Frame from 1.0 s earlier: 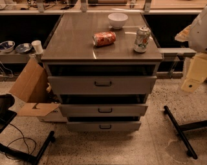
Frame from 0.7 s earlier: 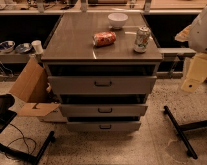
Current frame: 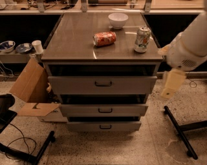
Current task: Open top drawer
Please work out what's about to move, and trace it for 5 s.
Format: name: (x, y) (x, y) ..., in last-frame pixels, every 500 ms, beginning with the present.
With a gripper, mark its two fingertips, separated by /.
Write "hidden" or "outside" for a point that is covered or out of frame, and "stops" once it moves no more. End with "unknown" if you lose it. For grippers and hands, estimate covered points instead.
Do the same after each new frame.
gray top drawer: (102, 76) (102, 76) (102, 76) (102, 76) (103, 77) (102, 82) (102, 86) (102, 88) (102, 90) (102, 92) (102, 93)
robot gripper with yellow fingers: (164, 100)/(161, 95) (148, 101)/(146, 97) (139, 101)/(138, 97) (134, 101)/(133, 97) (134, 100)/(133, 96) (136, 97)/(135, 94) (139, 100)/(138, 96) (141, 103)/(140, 99) (142, 105)/(140, 101) (144, 109)/(143, 105) (146, 111)/(144, 107)

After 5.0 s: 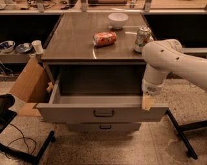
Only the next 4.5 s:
gray top drawer: (102, 93) (102, 93) (102, 93) (102, 93) (102, 93) (102, 98) (102, 103) (102, 107) (102, 110) (102, 110)
robot gripper with yellow fingers: (146, 111)/(144, 107) (145, 111)/(144, 107) (146, 112)/(145, 107) (145, 120)/(144, 115) (146, 123)/(145, 119) (149, 127)/(147, 122) (151, 131)/(149, 126) (153, 137)/(151, 132) (155, 141)/(153, 136) (155, 141)/(153, 136)

